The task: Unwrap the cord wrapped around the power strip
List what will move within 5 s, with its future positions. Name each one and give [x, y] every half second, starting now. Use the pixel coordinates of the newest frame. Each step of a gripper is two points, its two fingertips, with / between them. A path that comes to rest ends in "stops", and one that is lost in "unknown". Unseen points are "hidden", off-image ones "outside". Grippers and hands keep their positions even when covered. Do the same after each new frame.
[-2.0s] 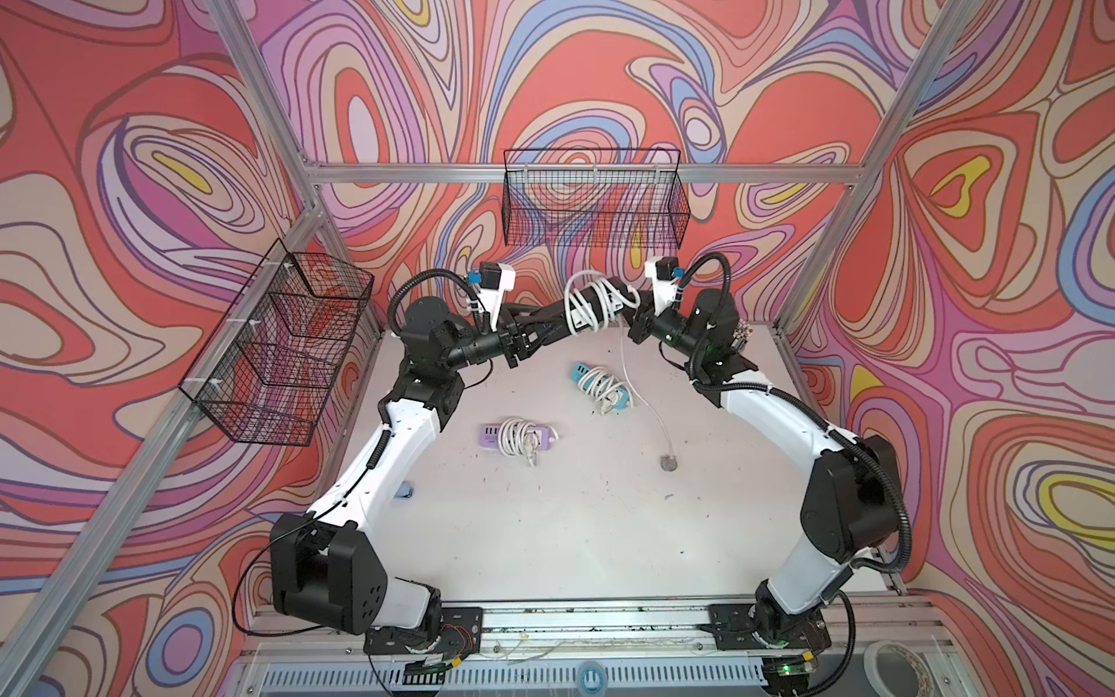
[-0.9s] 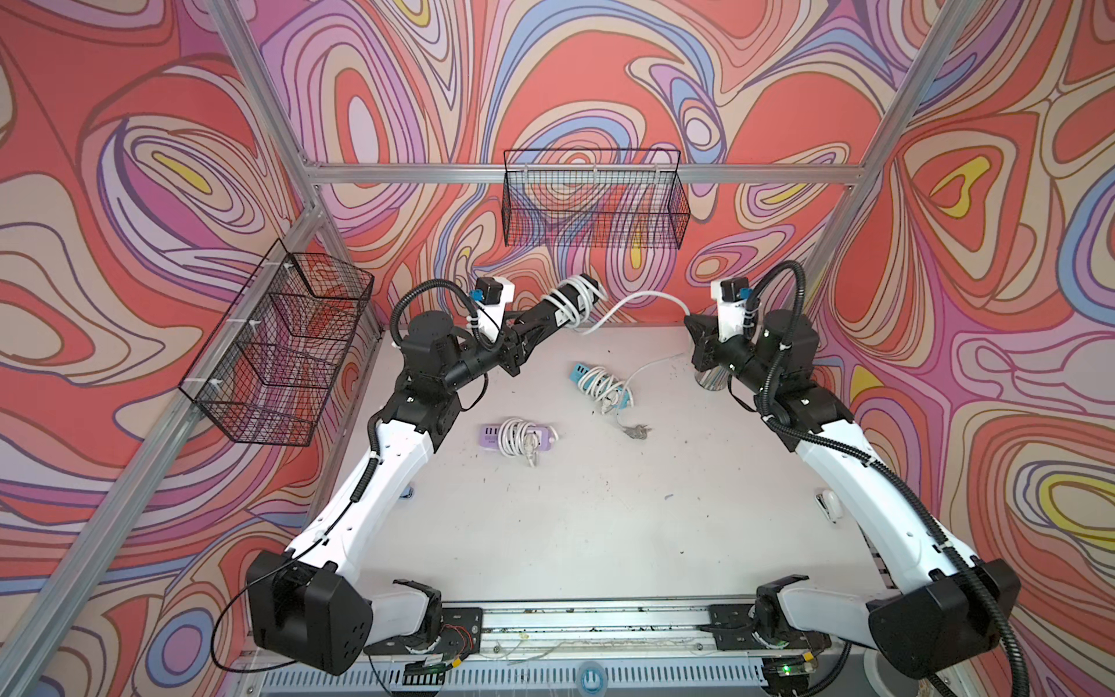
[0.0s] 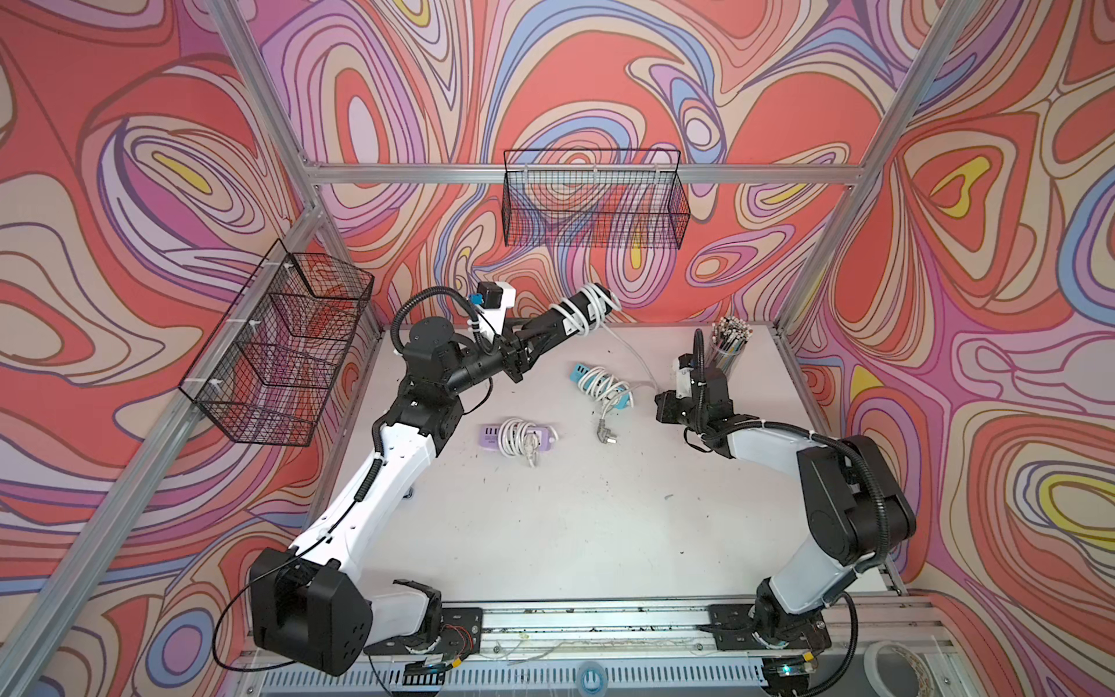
black power strip: [568, 317] [570, 312] [577, 314] [577, 315] [577, 315] [575, 314] [563, 301] [568, 303] [577, 310] [531, 286] [497, 268]
white cord of the black power strip: [606, 335] [603, 331] [610, 338] [607, 338] [605, 338] [603, 336] [594, 324] [611, 336] [646, 305] [636, 340] [625, 347]
robot's left gripper: [544, 320]/[554, 328] [548, 316]/[557, 324] [555, 316]/[563, 325] [555, 318]/[563, 326] [554, 318]/[561, 327] [551, 316]/[559, 325] [539, 304]/[548, 313] [544, 306]/[551, 315] [552, 312]/[559, 319] [510, 291]/[519, 298] [472, 277]/[483, 284]
robot's right gripper: [658, 399]/[658, 399] [649, 392]/[674, 391] [626, 346]/[650, 326] [587, 352]/[600, 336] [587, 358]/[599, 343] [590, 361]/[601, 347] [592, 363]/[594, 359] [611, 327]/[611, 327] [656, 259]/[656, 258] [685, 328]/[685, 327] [683, 381]/[683, 381]

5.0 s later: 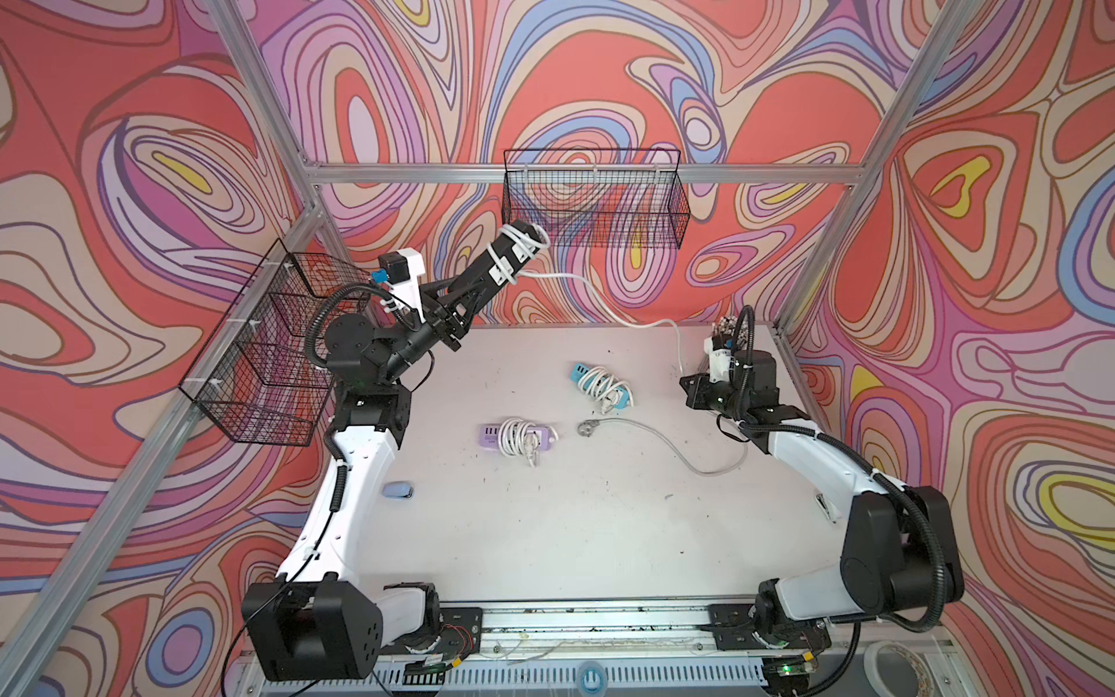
black power strip: [497, 268] [497, 272] [510, 275] [542, 289] [553, 292] [557, 293] [565, 295] [580, 307] [590, 316] [595, 320] [600, 323]
white cord of the black power strip: [625, 347] [624, 359] [610, 366] [592, 404] [599, 408] [601, 409] [613, 402] [624, 374] [630, 364] [635, 373] [640, 382]
robot's left gripper: [472, 277]/[483, 284] [472, 281]/[482, 286] [487, 283]/[496, 289] [521, 295]/[529, 301] [536, 298]/[543, 304] [537, 297]/[544, 303] [539, 296]/[546, 303] [569, 309]/[575, 316] [550, 306]/[558, 313] [532, 297]/[541, 304] [571, 318]/[577, 326]
robot's right gripper: [683, 381]/[683, 381] [680, 411]/[680, 411] [670, 403]/[699, 408] [652, 350]/[676, 338] [558, 364]/[573, 338] [541, 354]/[552, 336] [564, 331]/[564, 330] [634, 248]/[635, 247] [671, 282]/[672, 282] [650, 359]/[651, 358] [636, 317]/[637, 317]

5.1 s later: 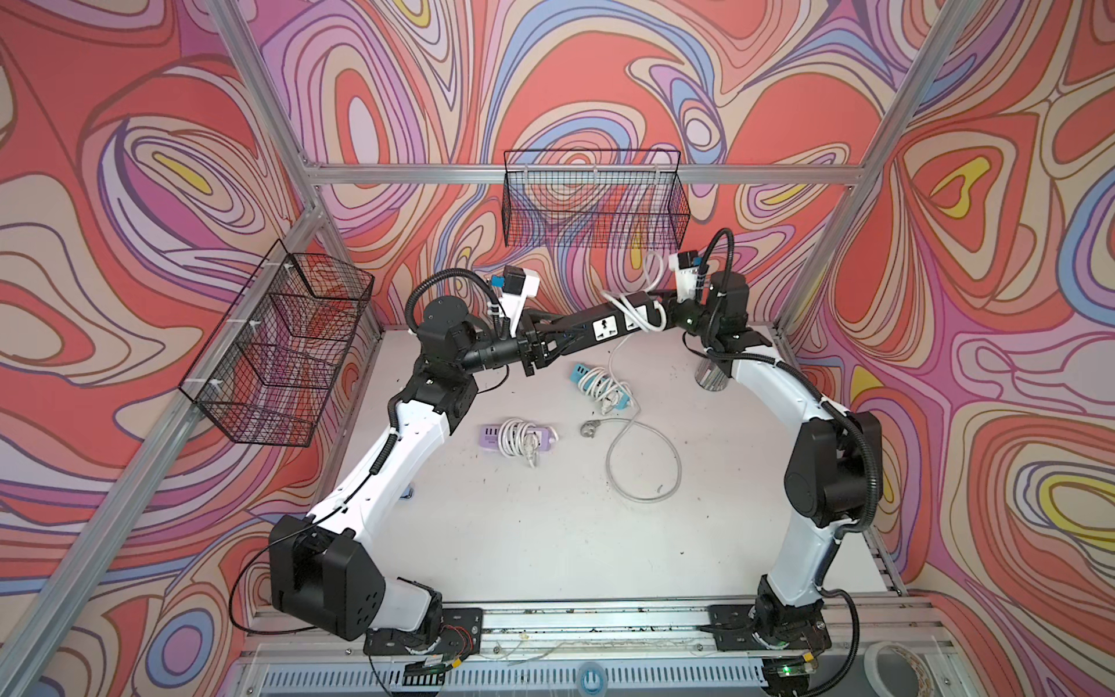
black power strip: [601, 324] [585, 333] [544, 311] [503, 289] [458, 276] [437, 271] [493, 281] [560, 312] [594, 323] stops
white cord of the black power strip: [641, 383] [652, 352] [646, 371] [641, 390] [635, 399] [626, 399] [630, 421] [638, 436] [641, 444] stops
robot's left gripper: [577, 322]/[582, 331] [569, 329]/[578, 338] [523, 315]/[536, 323] [475, 299]/[491, 304] [430, 287]/[447, 289] [413, 284]/[430, 286] [476, 283]/[487, 286] [566, 306]/[574, 312] [569, 322]/[577, 328] stops
robot's right gripper: [643, 294]/[643, 294] [712, 227]/[713, 227] [719, 307]/[720, 307] [704, 376]/[705, 376] [709, 402]/[710, 402] [713, 409]/[714, 409] [691, 366]/[719, 371] [626, 359]/[657, 320] [611, 360]/[636, 311] [582, 361]/[594, 312] [588, 340]/[593, 317]

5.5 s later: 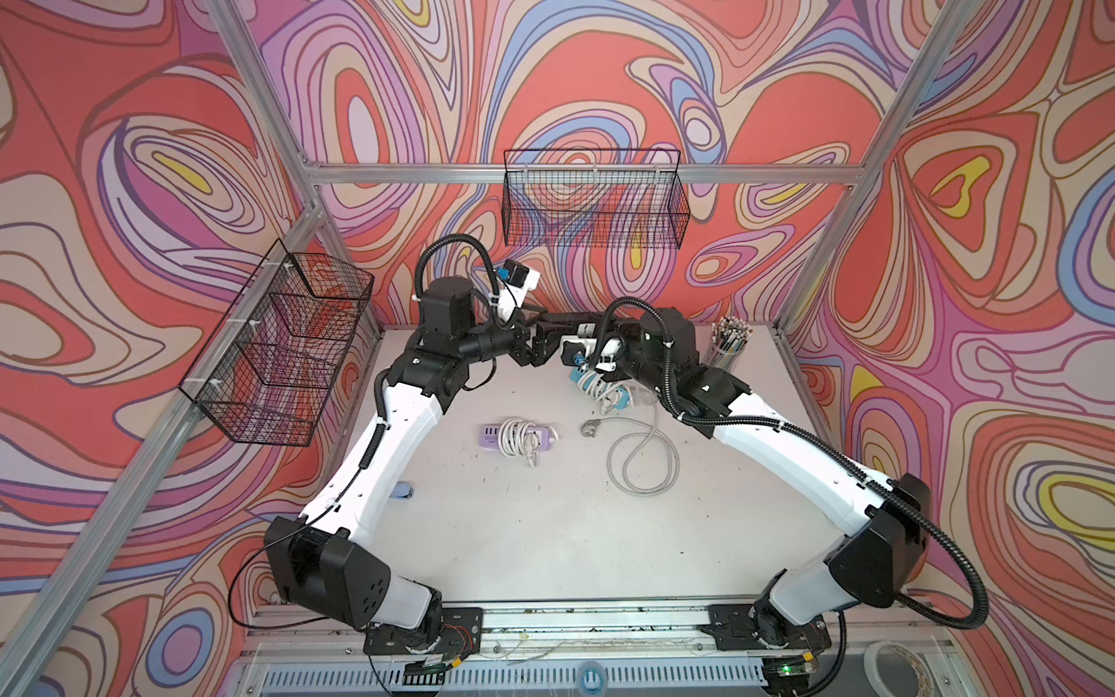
black power strip: [592, 328] [631, 346] [683, 365] [698, 381] [690, 365] [644, 367] [664, 374] [672, 375] stops
robot's left gripper: [547, 312]/[572, 330] [477, 281]/[521, 294] [470, 281]/[516, 294] stops
robot's right gripper: [587, 341]/[592, 318] [632, 354]/[646, 337] [675, 381]/[693, 375] [695, 403]/[713, 400] [685, 378]/[703, 377] [637, 371]/[653, 370] [656, 384]/[672, 383] [669, 388]/[697, 386] [643, 348]/[676, 343] [604, 383]/[631, 380] [599, 392]/[625, 390]

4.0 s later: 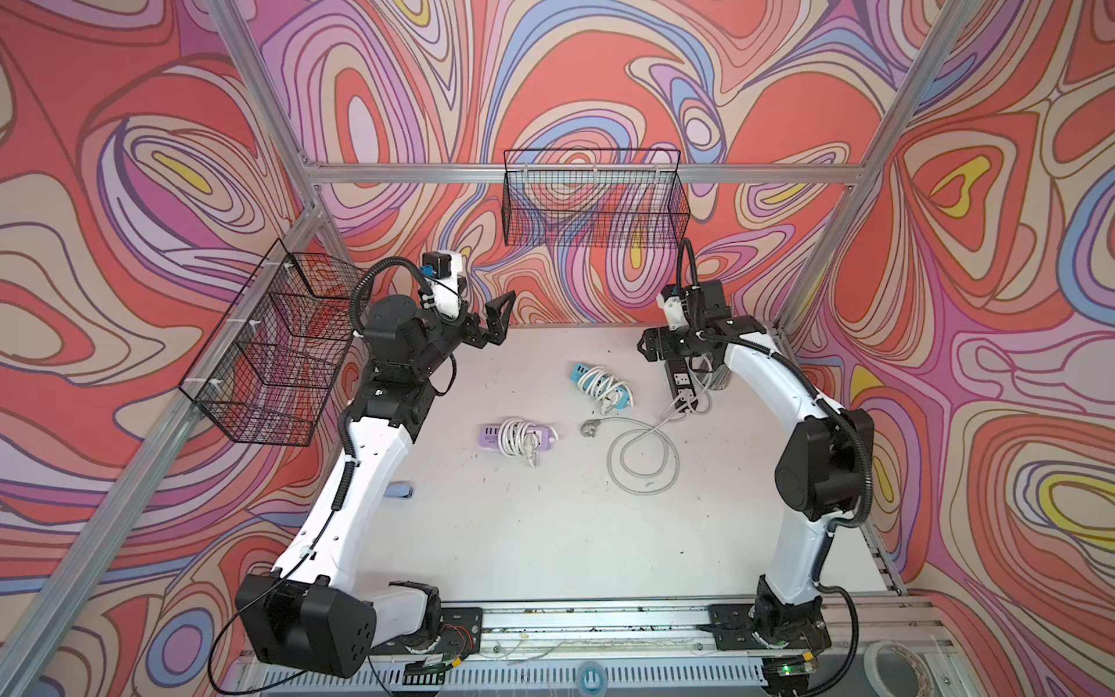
blue power strip with white cord: [601, 387] [600, 387] [598, 387] [595, 387] [591, 387] [591, 387] [591, 387] [591, 362] [595, 350] [599, 338] [601, 331]
robot's left gripper: [467, 281]/[513, 294] [467, 281]/[513, 294] [467, 281]/[514, 294] [467, 281]/[514, 294] [467, 280]/[513, 294] [466, 280]/[512, 294] [466, 280]/[512, 294] [473, 282]/[515, 300] [515, 302]/[536, 326] [545, 318]/[557, 344] [549, 320]/[558, 343]
robot's right gripper: [639, 348]/[671, 343] [604, 384]/[630, 381] [598, 392]/[625, 390] [597, 388]/[615, 388] [591, 393]/[614, 393] [590, 401]/[609, 398] [590, 400]/[610, 398] [596, 375]/[614, 374] [630, 347]/[644, 343] [619, 347]/[629, 339] [613, 352]/[624, 339]

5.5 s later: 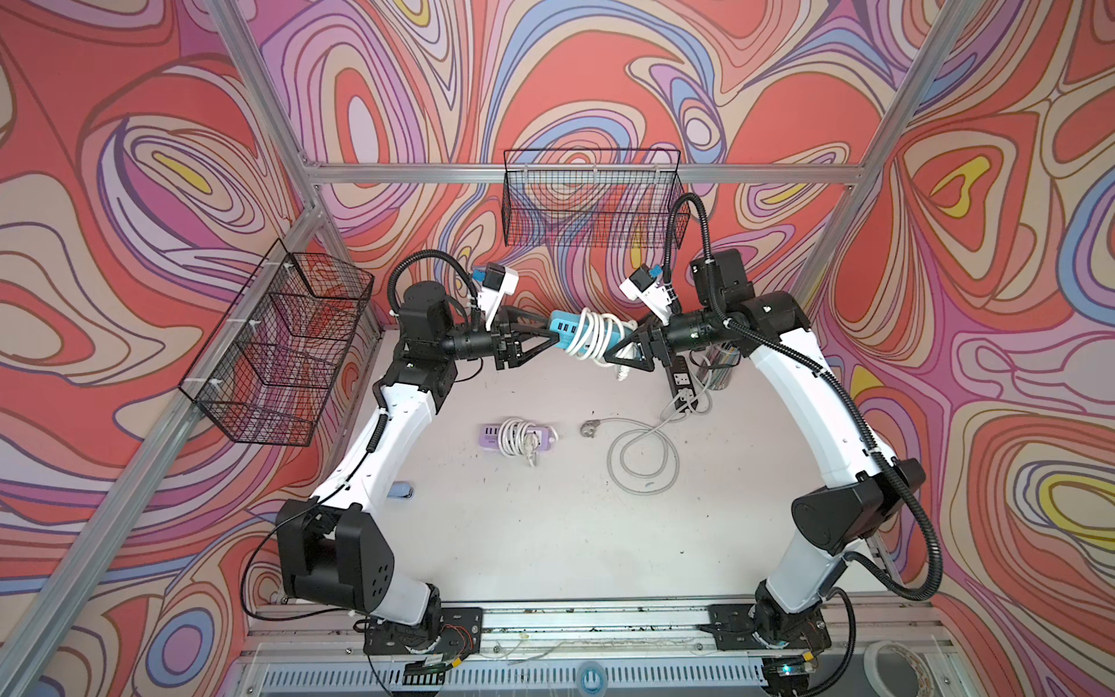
blue power strip with white cord: [594, 336] [591, 338] [591, 336] [582, 339] [577, 341] [556, 323] [549, 307] [552, 305] [551, 303] [551, 303] [538, 298]
robot's left gripper: [554, 325]/[559, 338] [556, 326]/[559, 335] [557, 325]/[561, 335] [570, 335]/[572, 342] [568, 335]/[571, 343] [538, 323]/[547, 332] [531, 306]/[541, 314] [537, 307]/[547, 315] [535, 305]/[545, 313] [535, 305]/[545, 313] [523, 301]/[534, 308]
robot's right gripper: [606, 357]/[616, 342] [602, 359]/[612, 344] [603, 357]/[613, 342] [596, 357]/[606, 341] [597, 352]/[617, 329] [625, 331]/[658, 307] [594, 332]/[618, 313] [582, 322]/[597, 310] [586, 319]/[589, 316] [584, 320]/[588, 317] [566, 315]/[571, 312]

